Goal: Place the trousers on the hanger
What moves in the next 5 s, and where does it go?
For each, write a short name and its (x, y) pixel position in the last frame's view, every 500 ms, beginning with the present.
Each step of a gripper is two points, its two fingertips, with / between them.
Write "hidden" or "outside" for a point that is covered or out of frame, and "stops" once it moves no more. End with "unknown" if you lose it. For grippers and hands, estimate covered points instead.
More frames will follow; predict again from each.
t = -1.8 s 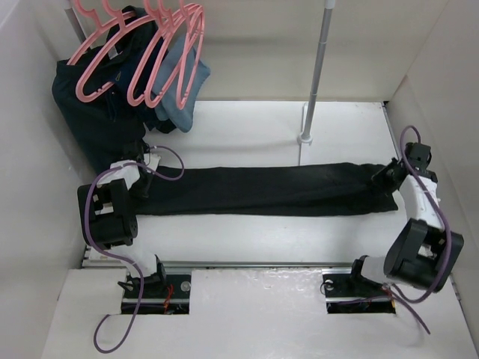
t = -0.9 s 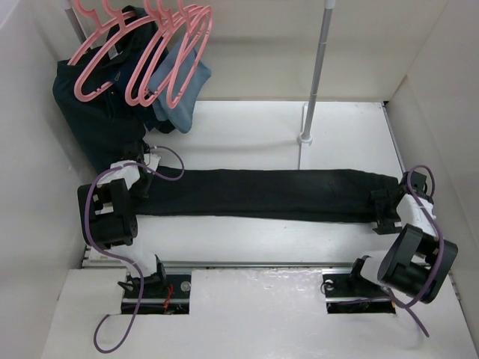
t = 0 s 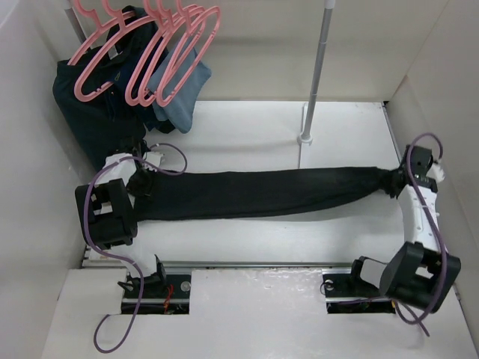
black trousers: (258, 194) (281, 191) (259, 198) (243, 206) (240, 212) (238, 213) (234, 214) (231, 215) stops
robot's left gripper: (140, 197)/(152, 201) (146, 193)/(159, 197) (160, 195)/(172, 199) (163, 197)/(174, 201) (163, 197)/(174, 200) (162, 197)/(173, 199) (152, 187)/(165, 191) (155, 202)/(168, 208) (152, 220)/(166, 226) (151, 201)/(172, 208) (170, 210)/(172, 210)
robot's right gripper: (384, 181)/(384, 184) (409, 129)/(411, 131) (258, 151)/(260, 151) (214, 186)/(216, 185) (219, 186)/(222, 186) (191, 220)/(197, 213) (184, 246)/(196, 218) (260, 195)/(260, 195) (287, 192)/(288, 193) (290, 198)/(310, 207) (289, 211)/(290, 211)

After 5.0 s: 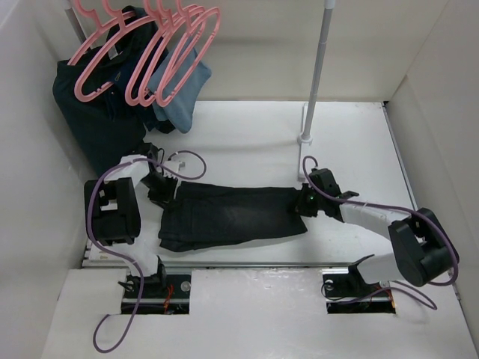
black trousers: (229, 215) (230, 202) (231, 197) stops
pink plastic hanger: (167, 51) (167, 51) (167, 51) (167, 51) (169, 50) (171, 51) (167, 50) (162, 48) (158, 63) (163, 107) (169, 151)
robot's left gripper: (170, 210)/(172, 210) (166, 175)/(172, 177) (154, 187)/(165, 196) (128, 132)/(145, 141) (146, 59)/(158, 61) (150, 59)/(160, 61) (158, 69)/(161, 70) (156, 66)/(159, 67) (146, 86)/(149, 86) (153, 141)/(156, 142) (158, 175)/(161, 176)
robot's right gripper: (289, 211)/(289, 211) (289, 201)/(296, 204) (279, 169)/(302, 172) (261, 153)/(284, 148) (248, 157)/(269, 150) (255, 162)/(278, 155) (260, 162)/(283, 155) (262, 163)/(285, 156) (260, 170)/(283, 163) (249, 176)/(271, 169) (217, 182)/(238, 185)

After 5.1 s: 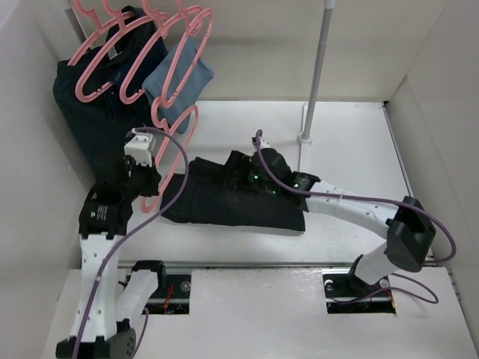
pink plastic hanger: (168, 153) (177, 152) (191, 159) (225, 195) (253, 182) (250, 198) (250, 200) (248, 200) (242, 203) (234, 199) (232, 198)
robot's left gripper: (157, 175)/(160, 175) (164, 175)/(167, 176) (171, 186)/(190, 194) (179, 164)/(202, 174) (197, 180)/(214, 189) (201, 194)/(217, 201) (205, 197)/(212, 200) (206, 190)/(210, 192) (204, 177)/(208, 179) (187, 180)/(191, 180) (187, 181)/(191, 182)
robot's right gripper: (211, 180)/(230, 186) (171, 166)/(186, 176) (177, 177)/(178, 178) (221, 202)/(221, 202) (248, 191)/(248, 191) (254, 207)/(254, 207) (254, 209)/(254, 209) (254, 207)/(254, 207) (250, 198)/(268, 202) (289, 201)/(310, 211) (291, 213)/(291, 213)

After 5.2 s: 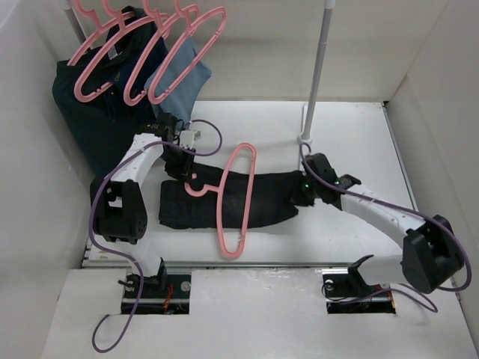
black trousers: (228, 198) (210, 201) (210, 201) (211, 200) (207, 203) (207, 203) (207, 203) (210, 205) (217, 205) stops
pink plastic hanger: (232, 198) (230, 203) (228, 200) (230, 198) (229, 197) (231, 197) (234, 197) (243, 196) (250, 196) (252, 195) (254, 194)
robot's left gripper: (188, 182)/(192, 183) (189, 181)/(193, 182) (199, 166)/(202, 167) (204, 167)/(206, 168) (210, 167)/(212, 168) (214, 167)/(216, 168) (214, 171)/(218, 173) (209, 175)/(221, 184) (218, 164)/(231, 179) (214, 196)/(229, 208) (226, 205)/(230, 207)
robot's right gripper: (283, 201)/(284, 201) (227, 205)/(227, 205) (218, 204)/(232, 204) (236, 182)/(236, 182) (223, 191)/(223, 191) (224, 192)/(238, 191) (220, 199)/(222, 200) (231, 200)/(232, 201) (241, 198)/(243, 199) stops

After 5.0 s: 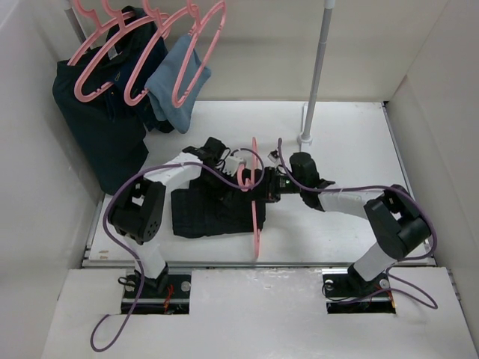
black trousers: (219, 205) (221, 194) (216, 193) (228, 187) (250, 169) (243, 167) (258, 162) (256, 153) (257, 148) (261, 134) (284, 84)
pink plastic hanger: (254, 194) (264, 184) (260, 190) (264, 176) (262, 154) (257, 150) (257, 144) (256, 134) (260, 124) (267, 105) (292, 55)
robot's left gripper: (223, 203)/(231, 208) (232, 174)/(234, 176) (218, 175)/(220, 178) (184, 204)/(194, 212) (217, 147)/(229, 170) (249, 160)/(260, 180) (255, 175)/(263, 188) (254, 179)/(256, 181) (258, 170)/(260, 171) (242, 128)/(255, 147) (196, 113)/(218, 130)
robot's right gripper: (244, 198)/(246, 199) (260, 184)/(261, 186) (255, 193)/(255, 194) (263, 174)/(264, 175) (253, 141)/(255, 142) (251, 144)/(253, 145) (249, 139)/(251, 141) (246, 133)/(251, 136) (246, 143)/(247, 144) (254, 109)/(257, 111) (283, 64)/(284, 66)

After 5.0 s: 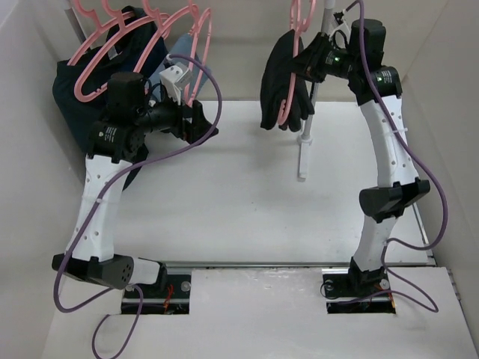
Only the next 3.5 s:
black trousers: (285, 85) (275, 69) (280, 69) (282, 80) (286, 90) (283, 87) (288, 92) (282, 86)
pink plastic hanger: (293, 56) (290, 41) (289, 37) (290, 43) (295, 51) (294, 50) (294, 51) (290, 48)
robot's left gripper: (197, 112)/(219, 130) (191, 119)/(213, 132) (189, 121)/(211, 133) (187, 123)/(209, 135) (190, 124)/(211, 136) (185, 127)/(207, 138) (170, 185)/(194, 198) (159, 177)/(186, 187)
robot's right gripper: (282, 65)/(284, 67) (281, 47)/(282, 49) (279, 41)/(280, 43) (277, 48)/(279, 53) (293, 60)/(299, 69) (320, 76)/(337, 86) (337, 161)/(358, 172) (348, 165)/(368, 179)

